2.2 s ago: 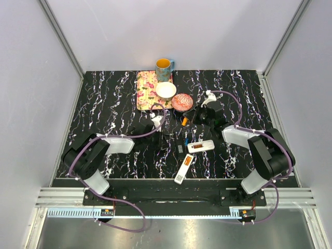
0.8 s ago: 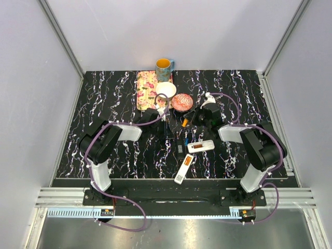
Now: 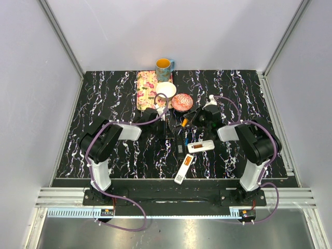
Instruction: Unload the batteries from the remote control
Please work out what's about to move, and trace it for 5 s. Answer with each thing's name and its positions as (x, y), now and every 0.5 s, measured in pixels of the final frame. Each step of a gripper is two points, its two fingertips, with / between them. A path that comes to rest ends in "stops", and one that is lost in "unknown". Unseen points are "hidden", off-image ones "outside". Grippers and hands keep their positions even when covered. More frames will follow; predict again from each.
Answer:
slim white remote control: (184, 169) (184, 169) (184, 169) (184, 169) (184, 169) (185, 169) (184, 164) (182, 161) (181, 158) (178, 159) (177, 160)
orange-handled screwdriver: (184, 123) (183, 120) (190, 117) (198, 120) (199, 121) (199, 121) (199, 121) (200, 124) (201, 127) (200, 129) (196, 132)
blue battery: (177, 127) hidden (194, 119) stops
orange battery: (187, 161) (187, 161) (187, 161) (187, 161) hidden hidden hidden hidden (186, 149) (184, 151) (182, 153)
orange battery: (189, 161) (189, 161) (189, 161) (189, 161) hidden hidden hidden hidden (187, 150) (185, 153) (183, 155)
robot's left gripper: (174, 137)/(174, 137) (169, 138)/(175, 138) (167, 148)/(177, 153) (168, 159)/(180, 167) (174, 164)/(186, 173) (179, 169)/(184, 173) (178, 162)/(182, 166) (177, 157)/(182, 162) (175, 155)/(180, 161) (169, 159)/(174, 164) (166, 159)/(174, 166)
robot's right gripper: (186, 117)/(186, 117) (185, 113)/(185, 113) (192, 109)/(193, 109) (201, 113)/(201, 113) (201, 113)/(202, 113) (202, 113)/(202, 114) (202, 114)/(202, 114) (202, 114)/(203, 114) (203, 118)/(203, 118) (203, 122)/(203, 122) (197, 124)/(198, 124)

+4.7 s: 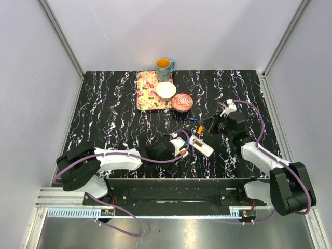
orange-handled screwdriver: (200, 130) (192, 134) (191, 135) (190, 136) (190, 137) (190, 137) (189, 138) (188, 138) (189, 138) (190, 137) (186, 138)
robot's right gripper: (201, 123)/(202, 123) (193, 127)/(193, 127) (191, 128)/(192, 128) (190, 128)/(191, 128) (191, 129)/(191, 129) (190, 129)/(191, 129) (190, 130)/(190, 130) (188, 130)/(189, 130) (189, 130)/(190, 130) (191, 129)/(192, 129) (184, 133)/(184, 133)

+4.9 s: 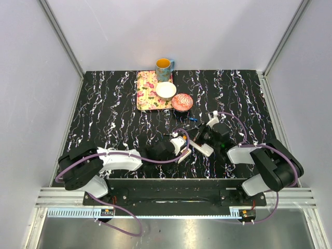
orange-handled screwdriver: (185, 138) (192, 136) (194, 136) (193, 136) (188, 137) (189, 136) (193, 135) (196, 136) (197, 137) (196, 136) (190, 139)
robot's right gripper: (184, 133)/(184, 133) (193, 127)/(194, 127) (196, 128)/(197, 128) (194, 128)/(195, 128) (190, 129)/(190, 129) (188, 131)/(189, 131) (196, 126)/(197, 126) (197, 128)/(198, 128) (199, 128)/(199, 129) (197, 128)/(197, 128) (190, 133)/(191, 133)

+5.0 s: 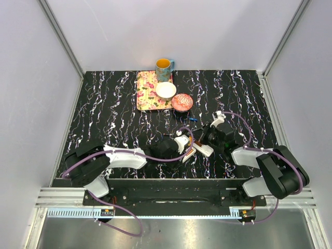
slim white remote control: (185, 158) (185, 158) (182, 157) (180, 157) (180, 157) (179, 158) (179, 158) (178, 158) (178, 158) (183, 160) (184, 160)
orange battery: (189, 151) (189, 151) (187, 150) (186, 150) (186, 149) (185, 149) (184, 149) (182, 149) (162, 142) (160, 142) hidden
orange battery: (191, 152) (191, 152) (189, 151) (187, 151) (187, 151) (186, 151) stops
robot's left gripper: (177, 159)/(181, 164) (177, 159)/(182, 164) (173, 160)/(178, 164) (172, 160)/(178, 164) (172, 160)/(177, 164) (172, 160)/(177, 164) (171, 160)/(176, 164) (171, 160)/(177, 164) (170, 159)/(181, 165) (179, 163)/(187, 168) (173, 160)/(181, 164)
robot's right gripper: (190, 133)/(190, 134) (192, 130)/(192, 130) (196, 125)/(197, 125) (192, 125)/(193, 125) (192, 127)/(192, 127) (190, 127)/(190, 126) (185, 133)/(186, 133) (189, 133)/(189, 133) (193, 129)/(193, 129) stops

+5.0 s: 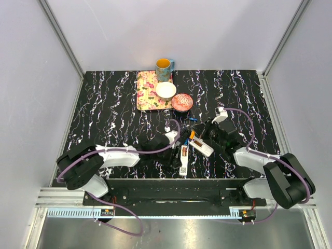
orange-handled screwdriver: (192, 135) (192, 137) (193, 132) (194, 133) (194, 134) (197, 138) (200, 137) stops
orange battery: (184, 152) (184, 152) (185, 152) hidden (194, 157) (192, 151) stops
robot's left gripper: (174, 161)/(181, 164) (176, 159)/(179, 159) (176, 158)/(185, 162) (180, 162)/(189, 166) (174, 160)/(183, 166) (176, 162)/(182, 166) stops
robot's right gripper: (194, 127)/(194, 127) (194, 131)/(194, 131) (195, 124)/(196, 125) (197, 125)/(197, 126) (197, 125)/(197, 125) (197, 130)/(198, 130) (201, 129)/(201, 129) stops

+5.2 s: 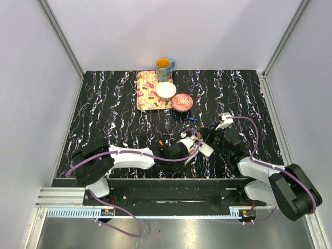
slim white remote control: (188, 157) (188, 157) (188, 156) (188, 156) (188, 156) (187, 156) (185, 157) (167, 142) (144, 138) stops
orange-handled screwdriver: (199, 136) (198, 137) (196, 137) (196, 138) (198, 140) (200, 136) (201, 134) (203, 131) (204, 131) (205, 131) (209, 125)
orange battery: (192, 151) (192, 151) (192, 150) (192, 150) (201, 139) (215, 119) (215, 109) (210, 104) (206, 99) (202, 94) (199, 90)
robot's left gripper: (177, 162)/(182, 166) (177, 162)/(182, 166) (177, 162)/(182, 166) (178, 162)/(183, 166) (178, 162)/(183, 165) (178, 161)/(183, 165) (176, 161)/(181, 165) (158, 144)/(164, 147) (140, 146)/(146, 146) (135, 144)/(151, 146) (137, 138)/(153, 140)
robot's right gripper: (200, 128)/(200, 128) (199, 128)/(200, 128) (198, 128)/(199, 128) (191, 133)/(192, 133) (196, 130)/(197, 130) (202, 130)/(202, 129) (203, 126)/(203, 126) (205, 122)/(206, 122) (207, 122)/(207, 122) (207, 123)/(208, 123) (211, 119)/(212, 119)

